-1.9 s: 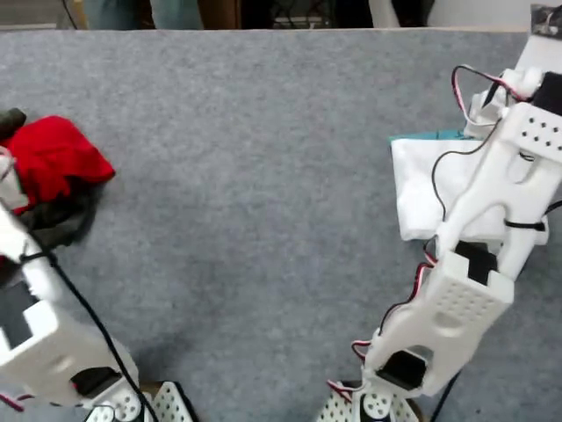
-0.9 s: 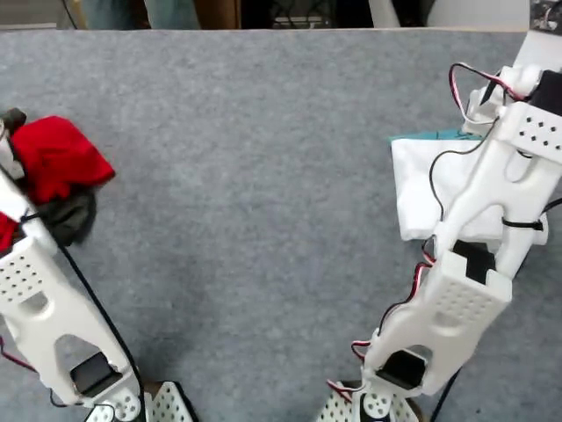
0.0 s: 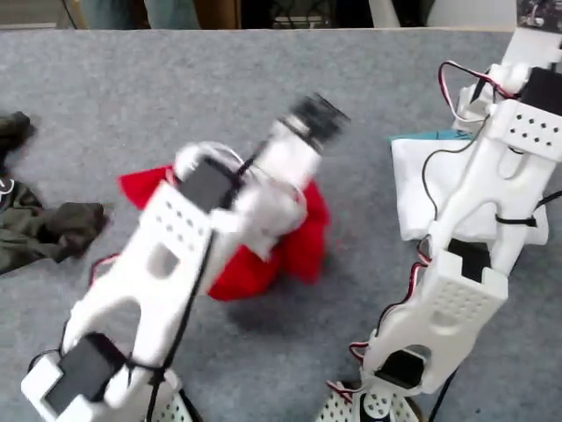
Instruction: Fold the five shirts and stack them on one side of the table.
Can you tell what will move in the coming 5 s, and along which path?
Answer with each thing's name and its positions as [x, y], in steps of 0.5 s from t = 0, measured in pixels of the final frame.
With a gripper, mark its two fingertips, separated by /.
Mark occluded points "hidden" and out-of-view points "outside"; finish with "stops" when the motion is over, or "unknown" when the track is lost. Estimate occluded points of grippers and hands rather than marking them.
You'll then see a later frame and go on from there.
red T-shirt: [241, 224] [275, 265] [280, 272] [279, 272] [283, 270] [287, 267] [292, 264] [289, 229] [284, 191] [288, 180] [295, 179]
left gripper: [276, 243]/[282, 246] [200, 208]/[202, 218] [89, 272]/[93, 285] [66, 303]/[72, 317] [67, 312]/[72, 324] [67, 319]/[72, 328] [67, 326]/[72, 333] [88, 299]/[97, 306] [153, 239]/[158, 251] [205, 222]/[213, 232] [217, 230]/[233, 233]
right gripper: [467, 141]/[481, 146] [352, 144]/[369, 143] [265, 197]/[281, 189] [251, 209]/[263, 202] [264, 206]/[273, 200] [278, 202]/[287, 197] [293, 198]/[300, 195] [289, 161]/[296, 159] [284, 133]/[291, 131] [297, 123]/[304, 121] [316, 116]/[324, 115]

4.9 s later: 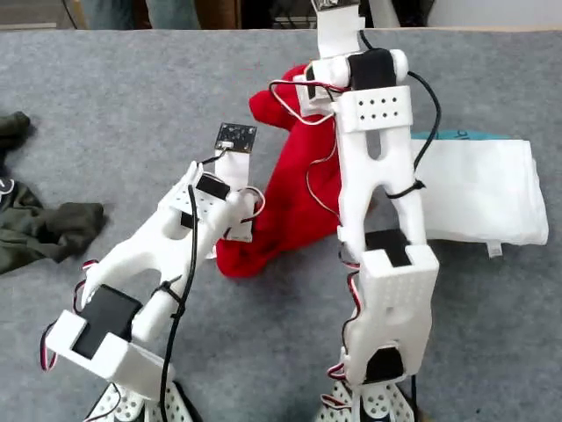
red T-shirt: [295, 179] [295, 179] [296, 181] [299, 192] [296, 197] [261, 199] [252, 200] stops
left gripper: [230, 236]/[246, 239] [167, 206]/[181, 208] [241, 212]/[256, 218] [291, 237]/[297, 240] [239, 200]/[245, 203] [159, 211]/[161, 218] [90, 250]/[94, 258] [61, 264]/[67, 273] [156, 241]/[157, 256] [260, 237]/[254, 253] [279, 227]/[285, 233]
right gripper: [316, 116]/[323, 115] [318, 116]/[327, 115] [375, 105]/[388, 105] [462, 107]/[474, 112] [462, 107]/[474, 112] [411, 117]/[424, 121] [357, 147]/[373, 147] [310, 187]/[328, 183] [325, 186]/[342, 183] [392, 152]/[409, 154] [400, 158]/[417, 161]

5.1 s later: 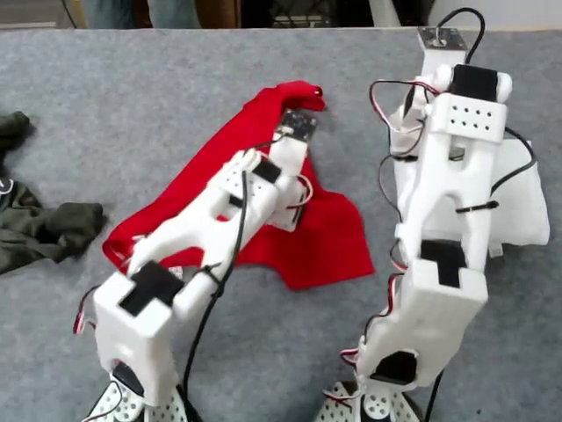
red T-shirt: [250, 200] [249, 200] [249, 200] [218, 181] [220, 191] [246, 240] [256, 256] stops
left gripper: [281, 223]/[289, 227] [268, 206]/[275, 210] [255, 189]/[261, 193] [79, 121]/[83, 126] [47, 152]/[50, 157] [71, 227]/[74, 232] [76, 248]/[78, 254] [91, 250]/[93, 257] [98, 253]/[100, 260] stops
right gripper: [400, 159]/[416, 162] [399, 160]/[415, 162] [398, 160]/[414, 163] [278, 190]/[295, 184] [301, 222]/[312, 217] [350, 302]/[361, 296] [358, 270]/[373, 261] [274, 200]/[289, 190] [237, 165]/[252, 155] [236, 158]/[247, 151] [238, 155]/[244, 151]

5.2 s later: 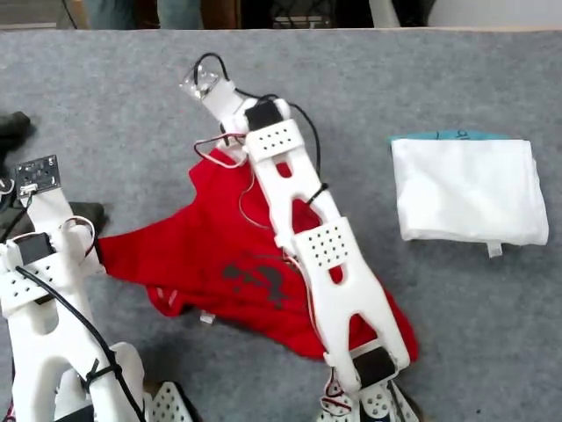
red T-shirt: [257, 254] [258, 180] [260, 139] [263, 229] [239, 163] [246, 168] [252, 209] [252, 222] [250, 226] stops
left gripper: [98, 251]/[100, 258] [67, 179]/[72, 182] [35, 133]/[43, 133] [4, 191]/[13, 190] [70, 76]/[77, 78] [101, 107]/[104, 113] [121, 203]/[124, 209] [126, 263]/[130, 266] [124, 283]/[132, 286] [122, 283]/[133, 286] [121, 271]/[135, 275]
right gripper: [238, 153]/[244, 149] [321, 69]/[333, 66] [397, 2]/[414, 0] [444, 4]/[465, 0] [303, 7]/[313, 4] [318, 19]/[326, 16] [335, 98]/[343, 95] [352, 199]/[359, 195] [359, 251]/[367, 245] [359, 268]/[369, 261] [357, 266]/[370, 257]

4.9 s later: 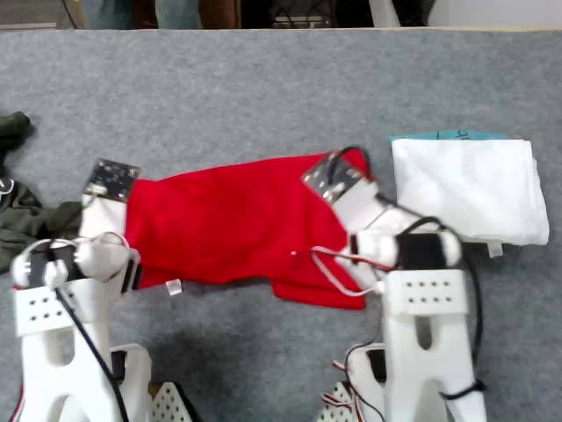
left gripper: [120, 283]/[134, 287] [124, 224]/[137, 228] [116, 205]/[129, 206] [110, 198]/[124, 194] [123, 194]/[135, 189] [135, 197]/[147, 192] stops
right gripper: [358, 282]/[371, 273] [351, 202]/[366, 197] [342, 167]/[358, 164] [348, 152]/[364, 149] [326, 183]/[341, 178] [299, 245]/[311, 237] [301, 279]/[310, 271] [306, 278]/[314, 271] [311, 280]/[317, 273] [330, 290]/[337, 279] [332, 309]/[334, 288]

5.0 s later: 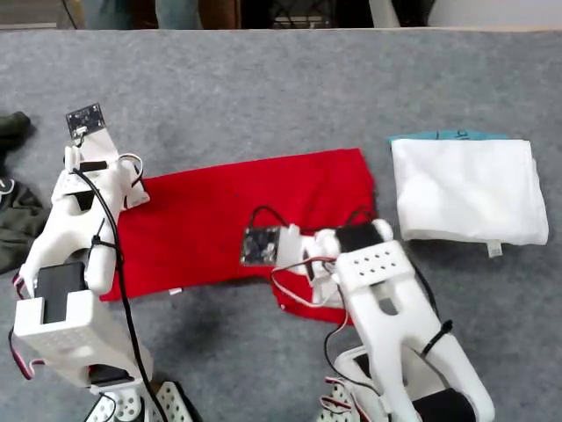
red T-shirt: [246, 230] [246, 230] [244, 226] [233, 219] [227, 217] [226, 216] [226, 216] [226, 216] [226, 216] [224, 216] [234, 208]
left gripper: [133, 198]/[145, 193] [133, 198]/[145, 193] [133, 198]/[145, 193] [133, 198]/[145, 193] [133, 198]/[145, 193] [119, 217]/[138, 209] [102, 241]/[129, 230] [84, 265]/[119, 251] [89, 280]/[119, 266] [97, 279]/[116, 274] [125, 230]/[134, 229]
right gripper: [332, 309]/[334, 288] [325, 314]/[327, 306] [323, 281]/[324, 274] [308, 231]/[311, 224] [283, 186]/[287, 175] [293, 192]/[301, 176] [313, 210]/[326, 190] [333, 228]/[350, 204] [331, 228]/[349, 204] [330, 229]/[349, 204] [342, 181]/[352, 170]

